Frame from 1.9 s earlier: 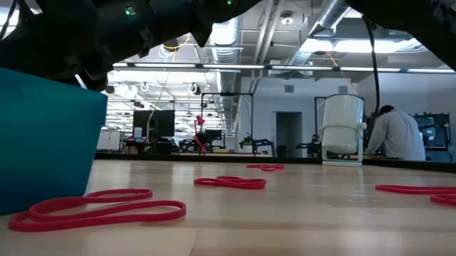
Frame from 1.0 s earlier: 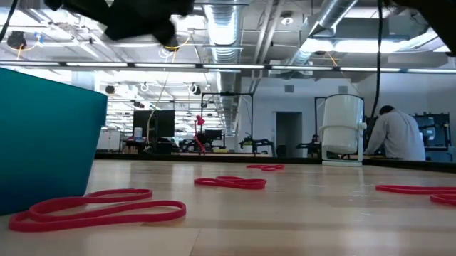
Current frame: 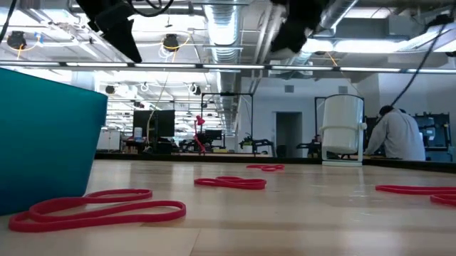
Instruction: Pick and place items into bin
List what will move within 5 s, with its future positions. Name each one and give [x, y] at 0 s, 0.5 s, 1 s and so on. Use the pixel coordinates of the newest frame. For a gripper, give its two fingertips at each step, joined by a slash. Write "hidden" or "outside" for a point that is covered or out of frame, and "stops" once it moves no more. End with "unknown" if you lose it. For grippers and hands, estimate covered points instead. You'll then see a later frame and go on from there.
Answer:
red rubber band: [266, 168] [266, 168] [266, 168] [266, 168] [261, 166] [182, 36] [64, 51] hidden hidden hidden hidden
robot's left gripper: [138, 61]/[140, 62] [141, 61]/[143, 62] [142, 61]/[144, 62] [142, 61]/[144, 62] [142, 60]/[144, 62] [135, 55]/[138, 57] [122, 45]/[125, 47] [114, 49]/[117, 50] stops
robot's right gripper: [272, 46]/[269, 52] [277, 131]/[278, 134] [276, 164]/[278, 164] [276, 175]/[278, 175] [270, 170]/[270, 170] [175, 36]/[175, 36] [52, 21]/[52, 21] outside outside [64, 79]/[73, 86] [200, 26]/[199, 34]

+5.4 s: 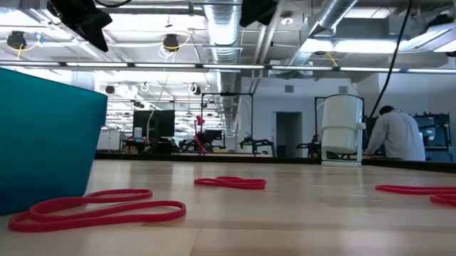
red rubber band: [231, 183] [231, 183] [231, 183] [231, 182] [231, 181] [201, 58] [128, 17] hidden hidden hidden hidden
robot's right gripper: [244, 17]/[241, 25] [239, 99]/[238, 106] [248, 158]/[248, 161] [251, 189]/[254, 189] [251, 198]/[253, 199] [167, 70]/[167, 70] outside outside outside outside outside

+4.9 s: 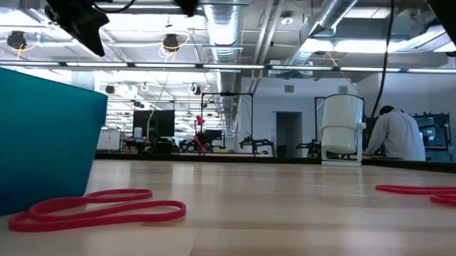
red rubber band: [429, 193] [429, 193] [429, 193] [429, 193] [429, 193] [431, 194] [315, 129] [198, 63] [128, 24] hidden hidden
robot's left gripper: [100, 54]/[103, 56] [100, 54]/[103, 56] [104, 52]/[108, 54] [108, 50]/[111, 51] [108, 49]/[112, 51] [108, 49]/[112, 51] [108, 49]/[112, 51] [108, 48]/[112, 50] [110, 44]/[114, 46] [109, 44]/[113, 46] [108, 48]/[112, 50]
robot's right gripper: outside outside [387, 82]/[389, 93] [430, 159]/[430, 166] outside outside [370, 170]/[370, 170] [180, 28]/[180, 28] outside outside outside

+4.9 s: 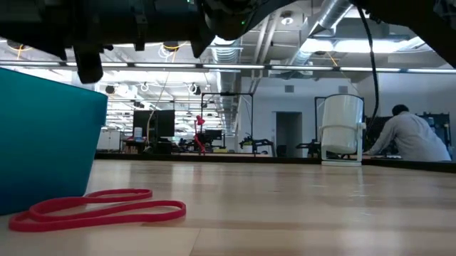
robot's left gripper: [108, 48]/[112, 50] [108, 48]/[112, 50] [107, 52]/[110, 54] [149, 34]/[148, 30] [182, 114]/[172, 112] [173, 119]/[156, 112] [160, 42]/[154, 39] [144, 18]/[140, 12] [141, 26]/[137, 21] [135, 26]/[129, 20] [133, 27]/[127, 19]
robot's right gripper: outside outside outside/[48, 6] outside outside outside outside outside/[275, 1] [206, 69]/[207, 79] [133, 117]/[136, 125] [137, 159]/[140, 162]

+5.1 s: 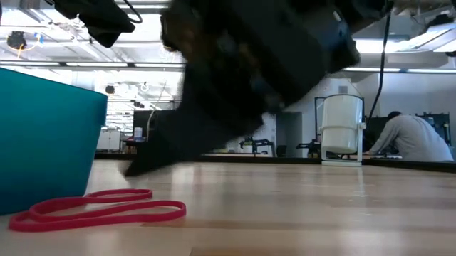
red rubber band: [97, 210] [98, 211] [99, 211] [95, 177] [80, 91] [68, 23] hidden hidden hidden hidden hidden
robot's left gripper: [133, 26]/[127, 19] [133, 27]/[127, 19] [132, 28]/[126, 21] [132, 29]/[126, 22] [143, 36]/[141, 31] [145, 43]/[147, 41] [137, 56]/[138, 55] [137, 56]/[138, 55] [132, 31]/[133, 28] [99, 26]/[100, 22] [101, 37]/[102, 33]
robot's right gripper: [128, 177]/[133, 177] [117, 211]/[123, 206] [130, 229]/[132, 224] [136, 109]/[137, 109] outside outside outside outside outside outside outside

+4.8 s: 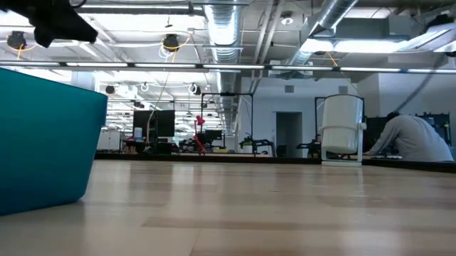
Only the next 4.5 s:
robot's left gripper: [96, 42]/[98, 38] [109, 37]/[109, 33] [96, 10]/[94, 4] [109, 14]/[105, 8] [98, 6]/outside [97, 3]/outside [102, 25]/[96, 20] [105, 41]/[100, 37] [105, 46]/[99, 41] [105, 46]/[99, 42]
robot's right gripper: outside outside outside outside outside/[389, 5] outside/[390, 2] [398, 3]/[388, 10] [396, 16]/[386, 23] [396, 40]/[386, 46] [396, 40]/[386, 46]

